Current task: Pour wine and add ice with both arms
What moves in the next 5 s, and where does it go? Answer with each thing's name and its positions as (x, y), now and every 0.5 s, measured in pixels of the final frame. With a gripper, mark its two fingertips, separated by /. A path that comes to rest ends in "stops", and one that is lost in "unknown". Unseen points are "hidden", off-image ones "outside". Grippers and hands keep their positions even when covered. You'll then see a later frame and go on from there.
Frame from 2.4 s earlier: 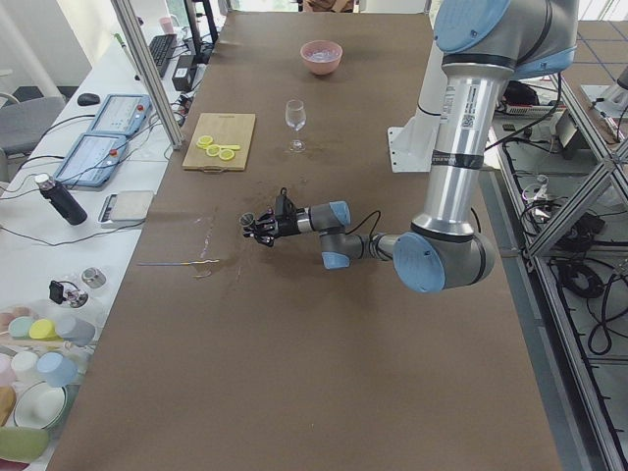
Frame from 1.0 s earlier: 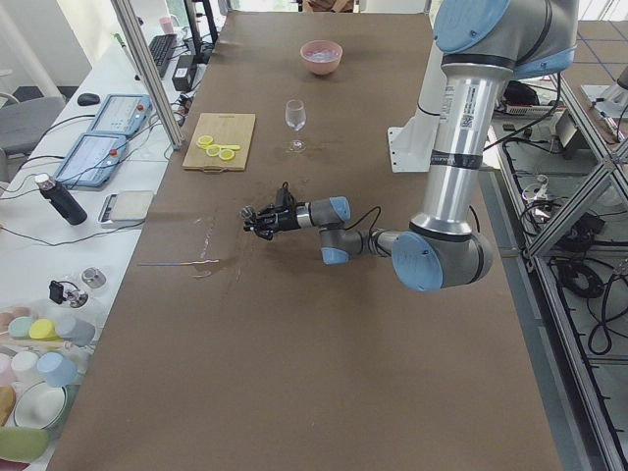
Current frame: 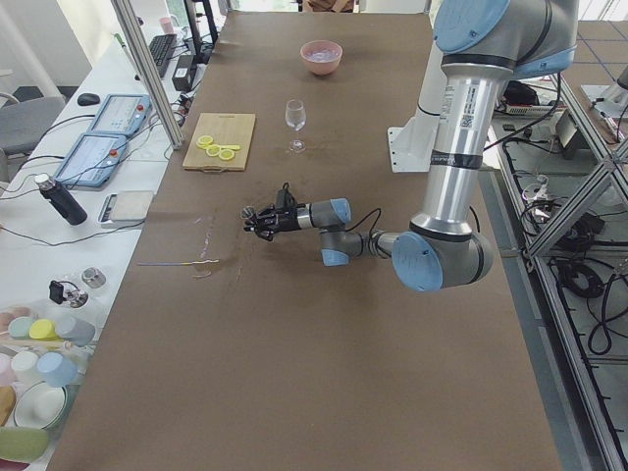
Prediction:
robot's left gripper: (245, 228)/(246, 224) (245, 230)/(246, 226) (245, 231)/(246, 226) (246, 233)/(247, 224) (246, 233)/(248, 223) (249, 237)/(255, 217) (254, 239)/(261, 219) (256, 233)/(264, 211) (242, 227)/(250, 203) (237, 237)/(244, 212) (238, 243)/(245, 217)
robot's right gripper: (302, 13)/(302, 5) (302, 13)/(302, 5) (302, 13)/(302, 5) (302, 13)/(302, 5) (302, 13)/(302, 5) (302, 13)/(302, 5) (302, 13)/(302, 5) (302, 13)/(302, 6) (301, 13)/(301, 6) (300, 14)/(299, 7) (303, 33)/(302, 26)

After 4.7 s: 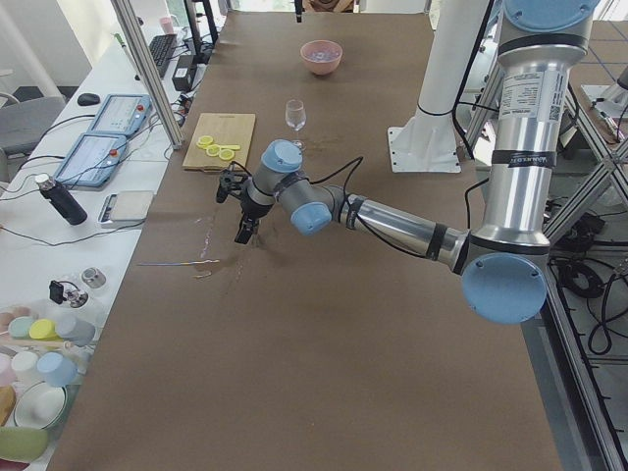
robot's right gripper: (300, 23)/(300, 16) (308, 38)/(305, 31) (318, 45)/(313, 38) (321, 53)/(315, 45) (322, 57)/(316, 50) (322, 59)/(317, 52) (322, 60)/(317, 54) (322, 60)/(318, 55) (321, 60)/(319, 57) (320, 57)/(319, 55) (314, 48)/(313, 46)

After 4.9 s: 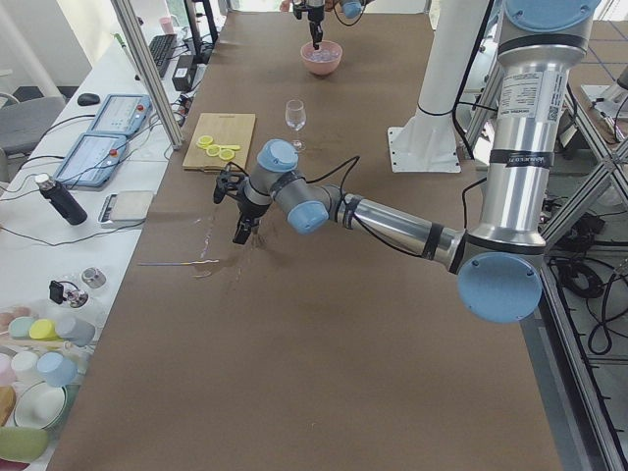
clear ice cube: (317, 50) (308, 49) (300, 49) (293, 50) (294, 66) (295, 82) (295, 89) (295, 95) (295, 106) (295, 121) (295, 124)
robot's left gripper: (236, 242)/(243, 216) (228, 242)/(234, 216) (214, 244)/(220, 217) (207, 279)/(218, 250) (218, 298)/(228, 268) (220, 305)/(230, 275) (220, 306)/(230, 276) (220, 309)/(230, 279) (219, 309)/(230, 279) (219, 310)/(230, 280) (215, 308)/(225, 278)
robot's right gripper: (317, 51)/(316, 49) (305, 43)/(304, 41) (296, 44)/(296, 42) (292, 50)/(292, 48) (293, 66)/(293, 65) (293, 83)/(294, 82) (295, 91)/(296, 90) (293, 97)/(294, 96) (293, 99)/(294, 97) (293, 98)/(295, 94) (290, 93)/(293, 88)

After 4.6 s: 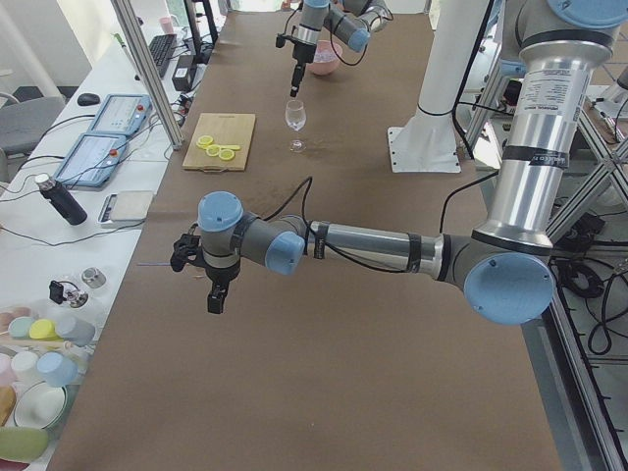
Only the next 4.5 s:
robot's left gripper: (219, 310)/(230, 280) (213, 307)/(223, 277) (202, 303)/(214, 273) (206, 318)/(219, 287) (219, 345)/(231, 312) (232, 357)/(238, 320) (234, 357)/(239, 319) (235, 358)/(240, 320) stops
robot's right gripper: (293, 98)/(295, 94) (289, 90)/(292, 85) (278, 61)/(280, 56) (283, 41)/(280, 32) (295, 21)/(290, 11) (308, 14)/(306, 5) (313, 12)/(312, 4) stops

